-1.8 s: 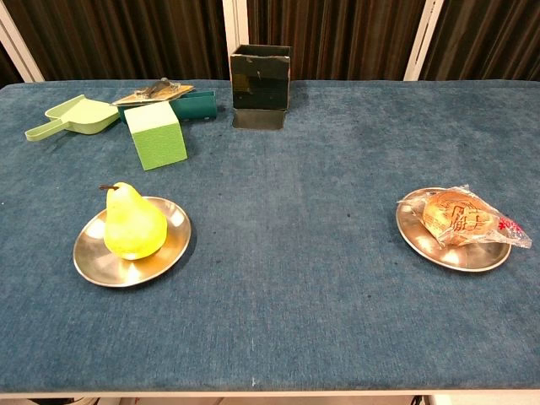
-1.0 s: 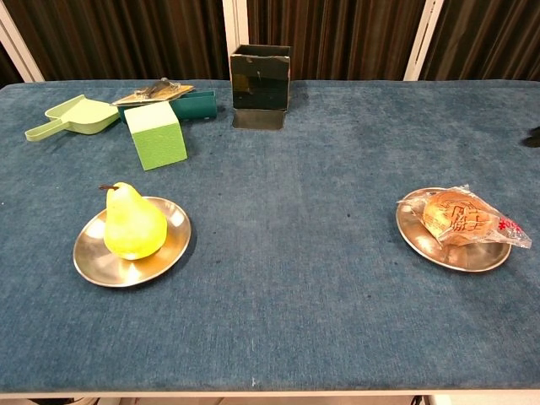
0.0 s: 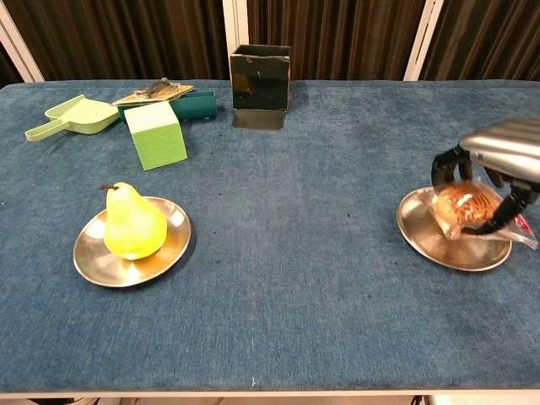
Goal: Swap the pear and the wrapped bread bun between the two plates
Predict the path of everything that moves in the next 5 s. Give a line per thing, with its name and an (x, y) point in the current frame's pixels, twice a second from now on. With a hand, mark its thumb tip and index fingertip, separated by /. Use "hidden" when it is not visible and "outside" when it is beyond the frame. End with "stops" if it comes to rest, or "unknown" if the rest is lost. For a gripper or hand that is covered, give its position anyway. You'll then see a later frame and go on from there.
wrapped bread bun: (472, 209) (340, 155) (302, 169) (279, 178) stops
yellow pear: (133, 224) (133, 224) (133, 224) (133, 224) (133, 224) (133, 224) (145, 203) (220, 212) (277, 241) (283, 252) (283, 252)
left robot hand: outside outside outside outside (50, 260)/(83, 153) (128, 269)/(155, 173) (154, 240)/(166, 173) (234, 250)/(242, 190) (296, 286)/(320, 188) (309, 237)/(330, 115) (303, 190)/(315, 81)
right robot hand: (463, 230)/(438, 191) (332, 175)/(316, 129) (345, 191)/(310, 112) (353, 201)/(305, 101) outside outside outside outside outside outside outside

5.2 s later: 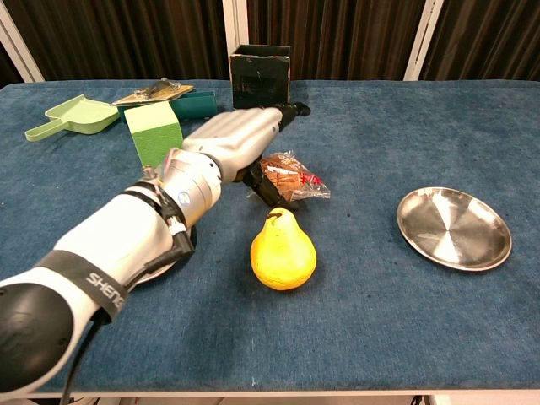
wrapped bread bun: (279, 178) (279, 171) (251, 138) (161, 218) (138, 238) stops
yellow pear: (283, 252) (283, 252) (283, 252) (283, 252) (283, 252) (283, 252) (281, 253) (290, 237) (413, 170) (445, 207) (460, 218)
left robot hand: (294, 208)/(309, 111) (282, 186)/(279, 149) (253, 150)/(246, 111) (161, 237)/(184, 164) (38, 257)/(83, 136) outside outside outside outside outside outside
right robot hand: outside outside outside outside outside (399, 273)/(332, 164) (288, 301)/(230, 201) (292, 276)/(261, 223) (411, 208)/(383, 156) (450, 240)/(414, 172) (473, 249)/(427, 154)

